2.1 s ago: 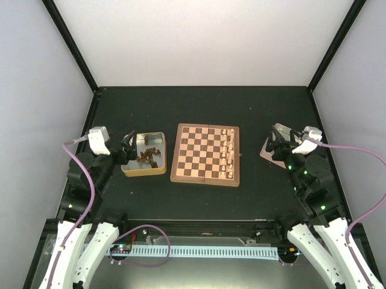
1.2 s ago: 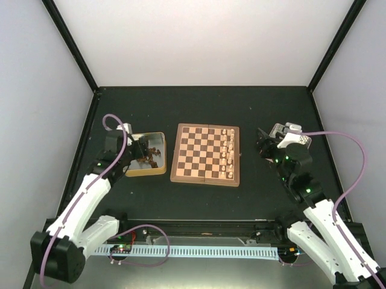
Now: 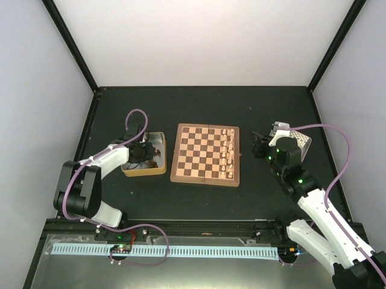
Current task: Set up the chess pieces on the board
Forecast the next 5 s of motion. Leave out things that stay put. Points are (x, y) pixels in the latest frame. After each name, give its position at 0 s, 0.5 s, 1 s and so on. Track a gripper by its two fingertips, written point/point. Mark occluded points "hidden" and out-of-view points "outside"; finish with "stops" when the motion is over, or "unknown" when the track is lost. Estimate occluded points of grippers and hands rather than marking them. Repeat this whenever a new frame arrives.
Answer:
left gripper: (150, 151)/(150, 155) (152, 139)/(153, 143) (168, 144)/(168, 148) (181, 148)/(181, 152) (183, 150)/(183, 153) (183, 149)/(183, 152) (183, 148)/(183, 152) (183, 148)/(183, 152) (184, 140)/(184, 148) (182, 133)/(182, 141) (185, 140)/(184, 148)
right gripper: (253, 132)/(253, 138) (253, 132)/(253, 138) (252, 133)/(253, 139) (251, 134)/(252, 140) (251, 134)/(252, 140) (250, 134)/(252, 140) (250, 134)/(252, 140) (250, 134)/(252, 140) (250, 135)/(251, 141) (250, 137)/(249, 143) (247, 134)/(246, 142)

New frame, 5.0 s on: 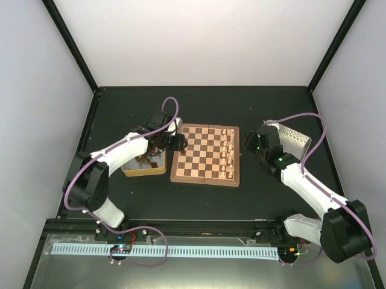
dark chess bishop: (183, 151) hidden hidden hidden hidden (185, 140) stops
left gripper: (185, 141)/(185, 148) (184, 145)/(184, 150) (186, 138)/(185, 142) (186, 137)/(185, 141) (186, 136)/(185, 142) (165, 126)/(165, 133) (139, 146)/(138, 153) (139, 152)/(137, 158) (142, 151)/(141, 155) (150, 145)/(150, 149) (166, 143)/(166, 147)
right gripper: (247, 134)/(245, 142) (245, 130)/(243, 138) (242, 128)/(240, 136) (241, 128)/(239, 136) (240, 128)/(238, 136) (239, 128)/(238, 136) (238, 128)/(237, 136) (237, 128)/(236, 136) (234, 129)/(234, 136) (225, 129)/(226, 134) (212, 138)/(213, 141)

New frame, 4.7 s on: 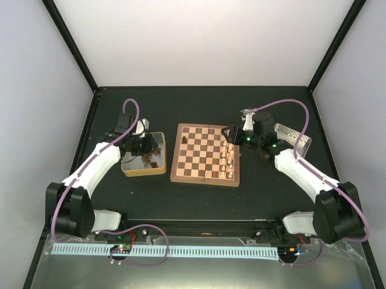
dark chess rook: hidden (182, 149) (189, 140) (192, 135) (193, 134) (193, 134) (220, 133) (243, 131) (244, 131) (240, 132) (232, 133)
dark chess pawn: hidden (177, 151) (184, 141) hidden hidden hidden hidden hidden hidden hidden hidden
left gripper: (154, 143)/(154, 146) (177, 144)/(176, 147) (188, 135)/(186, 138) (191, 130)/(189, 133) (191, 129)/(190, 132) (189, 128)/(189, 131) (183, 135)/(182, 138) (187, 156)/(187, 160) stops
right gripper: (221, 129)/(223, 133) (204, 145)/(206, 148) (198, 146)/(190, 153) (194, 138)/(184, 145) (193, 134)/(184, 139) (192, 138)/(189, 141) (217, 135)/(214, 137) (240, 132)/(237, 134) (241, 132)/(238, 134) (238, 133)/(235, 135) (232, 133)/(229, 136)

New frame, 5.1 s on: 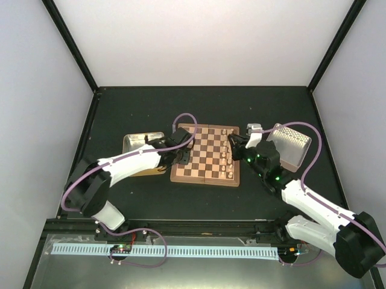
dark chess rook: (230, 134) (209, 141) (203, 146) hidden hidden (188, 151) (188, 151) hidden hidden hidden (185, 149)
left gripper: (186, 154)/(185, 161) (198, 142)/(197, 145) (198, 138)/(198, 141) (189, 140)/(188, 143) (182, 142)/(181, 146) (183, 143)/(183, 148) (184, 144)/(183, 149) (171, 139)/(170, 144) (170, 139)/(169, 144) (169, 139)/(169, 144) (182, 141)/(181, 145)
right gripper: (230, 134)/(228, 136) (210, 138)/(207, 142) (204, 142)/(201, 147) (198, 147)/(196, 150) (193, 145)/(192, 149) (194, 146)/(194, 151) (191, 148)/(191, 153) (187, 148)/(187, 154) (187, 150)/(189, 156) (189, 153)/(190, 158) (187, 150)/(187, 154)

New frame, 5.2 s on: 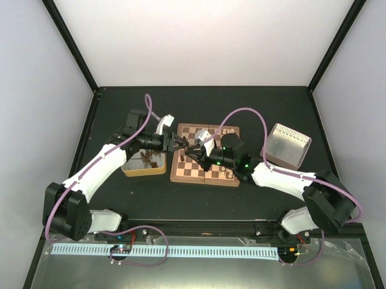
dark chess rook: (185, 149) (184, 149) hidden hidden hidden hidden hidden (186, 129) stops
left gripper: (189, 143)/(188, 146) (186, 138)/(184, 142) (184, 126)/(183, 129) (187, 123)/(186, 127) (187, 126)/(186, 129) (187, 126)/(186, 130) (188, 125)/(187, 130) (179, 121)/(178, 127) (159, 127)/(158, 134) (147, 139)/(145, 145) (149, 139)/(147, 143)
right gripper: (186, 149)/(185, 152) (190, 146)/(189, 151) (202, 141)/(202, 146) (214, 141)/(214, 147) (215, 141)/(215, 148) (214, 141)/(214, 148) (214, 141)/(214, 148) (213, 141)/(213, 148) (213, 141)/(213, 147) stops

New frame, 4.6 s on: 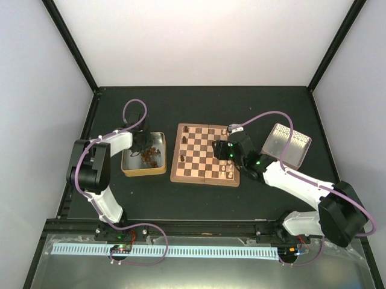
dark chess piece: hidden hidden hidden (198, 139) (198, 140) (198, 135) (198, 123) (199, 120) hidden hidden (203, 122)
left gripper: (148, 140)/(145, 145) (150, 138)/(148, 143) (168, 134)/(167, 138) (191, 136)/(190, 139) (198, 140)/(197, 143) (197, 135)/(197, 139) (194, 122)/(199, 130) (197, 118)/(200, 124) (200, 117)/(201, 121) stops
right gripper: (212, 141)/(212, 147) (210, 141)/(210, 146) (199, 135)/(199, 139) (195, 133)/(195, 136) (196, 136)/(197, 139) (197, 131)/(198, 135) (201, 120)/(200, 124) (201, 117)/(201, 122) stops

